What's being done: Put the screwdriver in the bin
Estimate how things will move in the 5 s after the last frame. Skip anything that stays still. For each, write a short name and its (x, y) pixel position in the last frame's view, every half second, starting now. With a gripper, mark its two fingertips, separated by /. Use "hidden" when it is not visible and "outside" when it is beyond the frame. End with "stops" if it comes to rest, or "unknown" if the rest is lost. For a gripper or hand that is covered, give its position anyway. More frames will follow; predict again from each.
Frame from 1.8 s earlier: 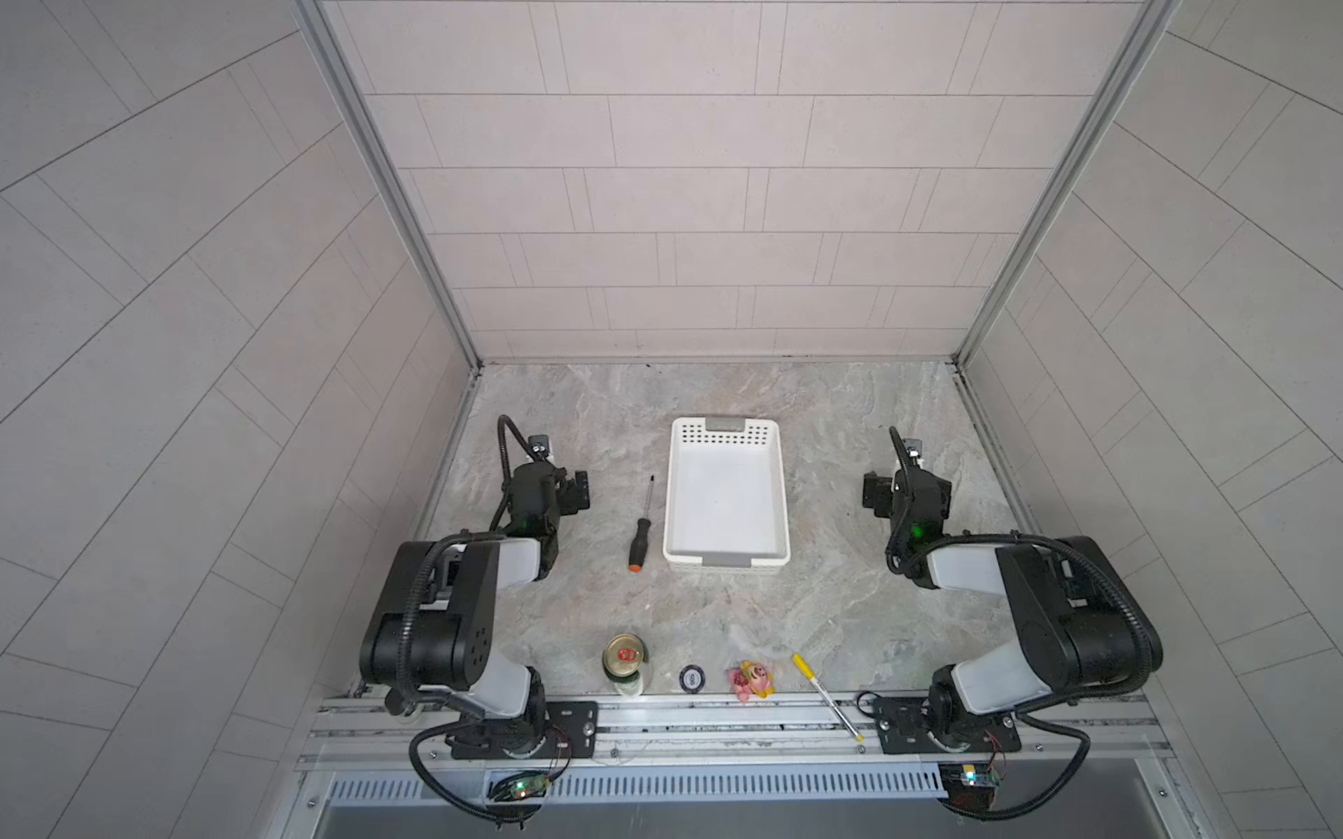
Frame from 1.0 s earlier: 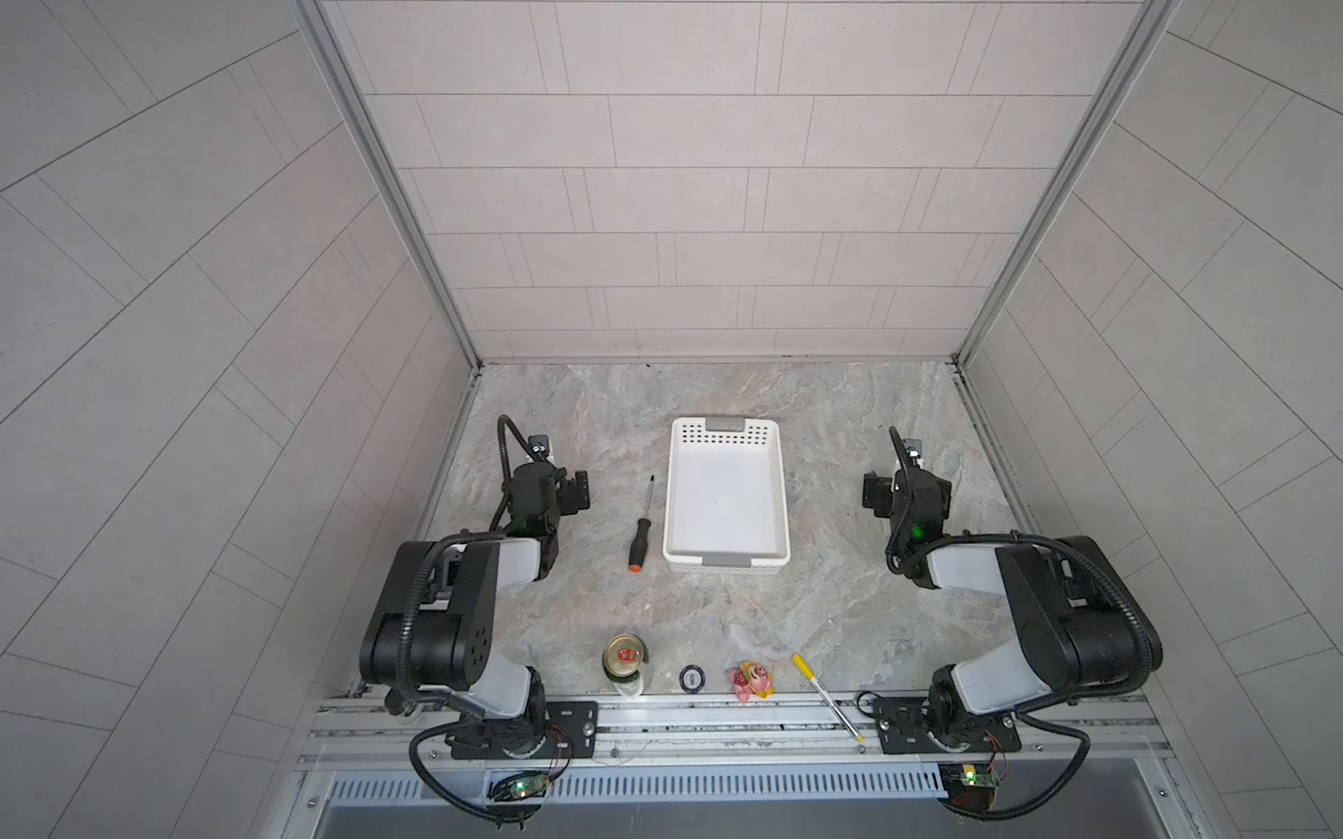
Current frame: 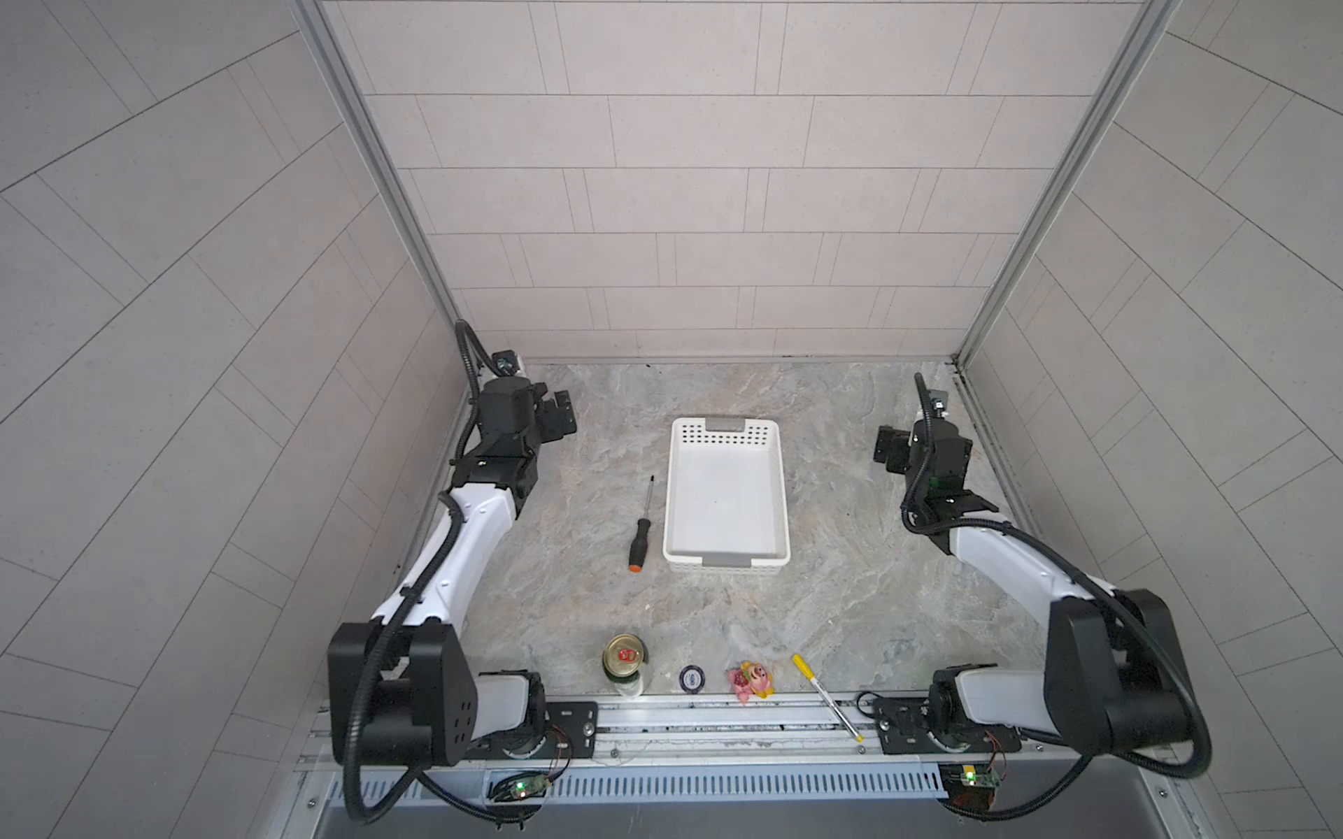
left gripper: (518, 434)/(571, 430) (551, 475)/(600, 475) (583, 515)/(629, 520) (608, 539)/(650, 547) (619, 539)/(654, 547) (627, 540)/(651, 545) (628, 534)/(645, 538) (621, 513)/(638, 517) (673, 497)/(689, 502) (713, 511)/(729, 517) (718, 516)/(734, 523)
right gripper: (877, 457)/(925, 466) (874, 465)/(922, 472) (871, 472)/(919, 479) (870, 479)/(918, 486) (873, 486)/(922, 492) (878, 490)/(926, 495) stops

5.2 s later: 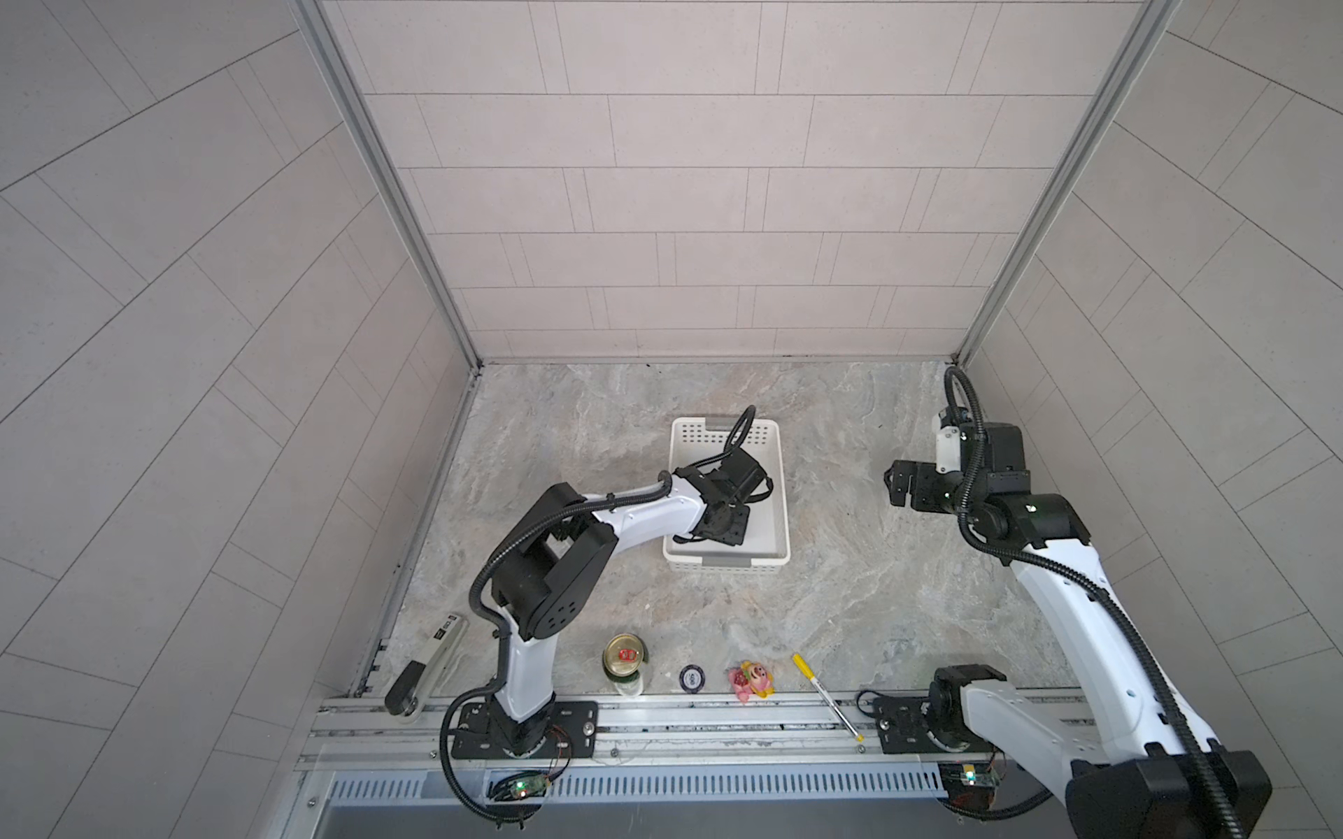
left gripper: (718, 518)/(734, 524) (711, 514)/(741, 526) (679, 498)/(723, 510) (599, 474)/(648, 480) (537, 487)/(588, 487) (531, 499)/(583, 499) stops

